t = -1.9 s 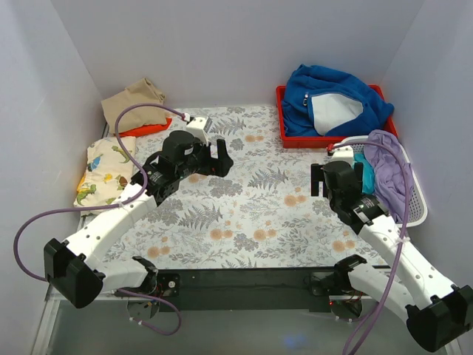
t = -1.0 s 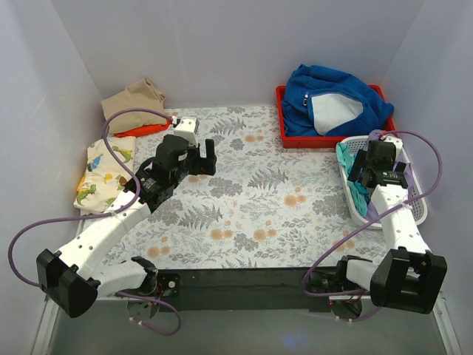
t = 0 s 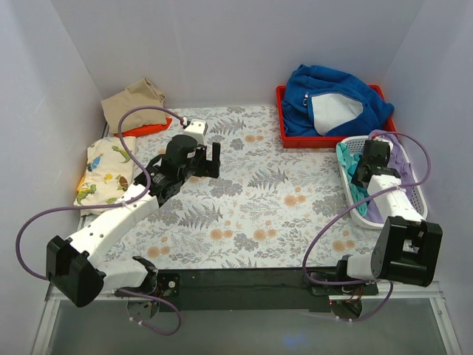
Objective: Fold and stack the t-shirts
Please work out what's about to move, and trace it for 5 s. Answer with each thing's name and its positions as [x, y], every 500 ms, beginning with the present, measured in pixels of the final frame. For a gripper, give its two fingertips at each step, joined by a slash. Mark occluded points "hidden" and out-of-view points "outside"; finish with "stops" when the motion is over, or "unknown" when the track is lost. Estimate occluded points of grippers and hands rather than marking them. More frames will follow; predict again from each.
teal t-shirt: [365, 173] [361, 167] [333, 179] [304, 192] [292, 208] [294, 203] [296, 201] [297, 201] [288, 202] [266, 205] [247, 207]
robot's left gripper: [194, 158]/[220, 162] [195, 159]/[220, 163] [192, 158]/[218, 160] [184, 158]/[210, 157] [218, 193]/[235, 196] [246, 209]/[263, 216] [267, 197]/[289, 208] [283, 203]/[295, 209] [262, 182]/[264, 183] [219, 174]/[221, 174] [203, 161]/[205, 161]
robot's right gripper: [361, 182]/[361, 182] [381, 146]/[381, 146] [359, 112]/[359, 112] [322, 139]/[322, 139] [304, 163]/[304, 163] [298, 160]/[298, 160] [297, 160]/[297, 160] [298, 160]/[298, 160] [299, 162]/[306, 161] [288, 187]/[299, 184] [277, 224]/[288, 221]

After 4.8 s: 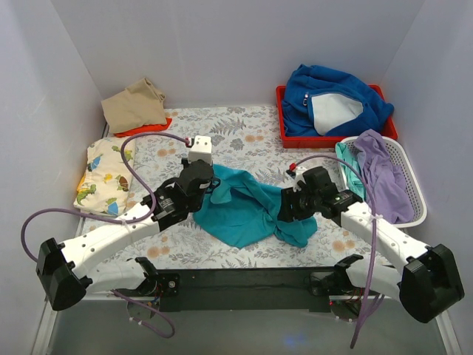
teal t-shirt: [250, 208] [242, 205] [241, 203] [227, 204] [232, 221] [236, 222] [235, 212] [238, 207] [243, 241] [235, 245] [235, 225]
robot's left gripper: [204, 165]/[206, 165] [205, 160]/[207, 161] [201, 160]/[203, 160] [140, 153]/[142, 153] [144, 182]/[145, 183] [182, 194]/[184, 194] [194, 176]/[196, 176] [177, 193]/[178, 194] [174, 210]/[175, 212] [200, 195]/[202, 195] [189, 166]/[190, 166]
robot's right gripper: [278, 218]/[289, 215] [282, 241]/[294, 236] [293, 221]/[293, 221] [307, 185]/[307, 185] [338, 169]/[338, 169] [299, 163]/[299, 163] [297, 163]/[297, 163] [307, 177]/[307, 177] [316, 185]/[316, 185] [293, 189]/[293, 189] [305, 171]/[305, 171]

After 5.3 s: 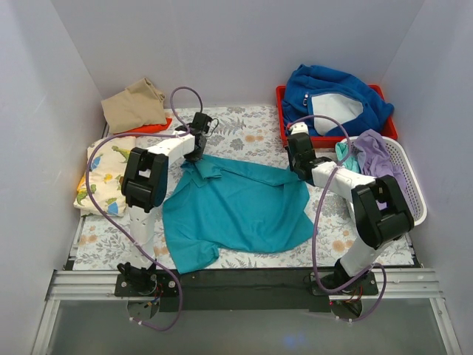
robot's left gripper: [188, 159]/[190, 160] [159, 151]/[170, 153] [183, 162]/[196, 162] [182, 171]/[194, 171] [170, 177]/[182, 178] [178, 160]/[191, 161] [190, 158]/[202, 158] [190, 161]/[202, 160] stops
robot's right gripper: [299, 161]/[300, 161] [313, 146]/[320, 146] [287, 162]/[293, 161] [282, 194]/[286, 193] [291, 195]/[296, 195] [295, 177]/[302, 176] [284, 176]/[290, 176] [294, 174]/[300, 176] [301, 179]/[307, 181] [298, 175]/[304, 177] [300, 175]/[300, 175]

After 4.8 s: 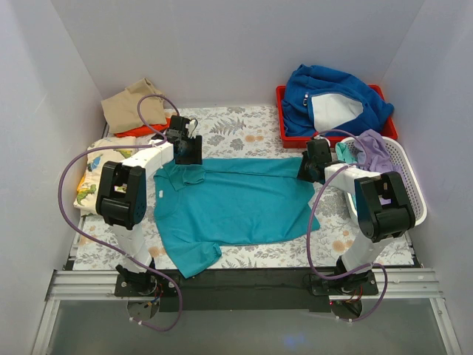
robot's left gripper: [190, 163]/[202, 163] [188, 163]/[200, 163] [185, 166]/[197, 166] [176, 176]/[189, 174] [178, 182]/[191, 178] [176, 186]/[187, 181] [178, 184]/[185, 180] [177, 185]/[185, 181] [179, 186]/[183, 184] [180, 185]/[182, 184] [182, 174]/[184, 173]
robot's right gripper: [299, 176]/[301, 176] [302, 161]/[302, 161] [308, 172]/[308, 172] [306, 169]/[311, 170] [304, 166]/[308, 167] [303, 166]/[307, 167] stops

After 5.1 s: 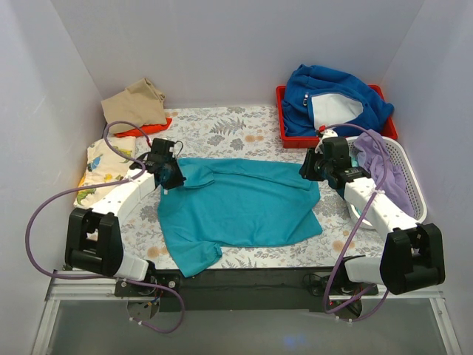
robot's left gripper: [181, 184]/[182, 183] [168, 197]/[182, 192] [177, 177]/[192, 170] [177, 173]/[194, 166] [176, 174]/[194, 167] [175, 173]/[193, 167] [175, 173]/[192, 167] [175, 176]/[192, 169] [179, 174]/[196, 168] [189, 174]/[205, 168] [185, 170]/[201, 166]
robot's right gripper: [300, 171]/[305, 171] [294, 171]/[299, 172] [238, 178]/[241, 178] [212, 181]/[216, 181] [209, 179]/[213, 179] [213, 178]/[217, 178] [212, 180]/[212, 180] [211, 180]/[211, 180] [231, 178]/[236, 177] [273, 169]/[278, 169] [286, 174]/[291, 175]

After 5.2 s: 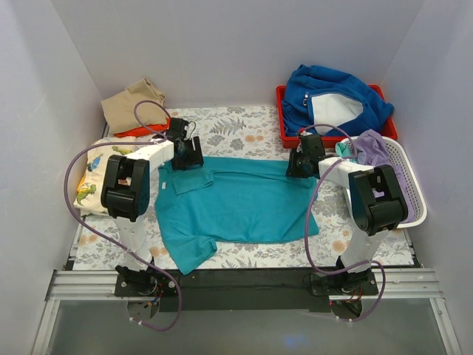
robot's left gripper: [185, 168]/[201, 165] [186, 159]/[201, 157] [177, 183]/[197, 174] [182, 222]/[201, 209] [184, 233]/[201, 217] [184, 233]/[202, 218] [183, 237]/[201, 222] [177, 245]/[197, 231] [180, 259]/[202, 248] [181, 252]/[203, 243] [185, 251]/[205, 245]
robot's right gripper: [288, 174]/[293, 174] [292, 169]/[298, 168] [300, 193]/[306, 194] [306, 230]/[314, 234] [309, 233]/[309, 233] [310, 230]/[310, 230] [313, 237]/[313, 237] [311, 232]/[311, 232] [308, 229]/[308, 229] stops

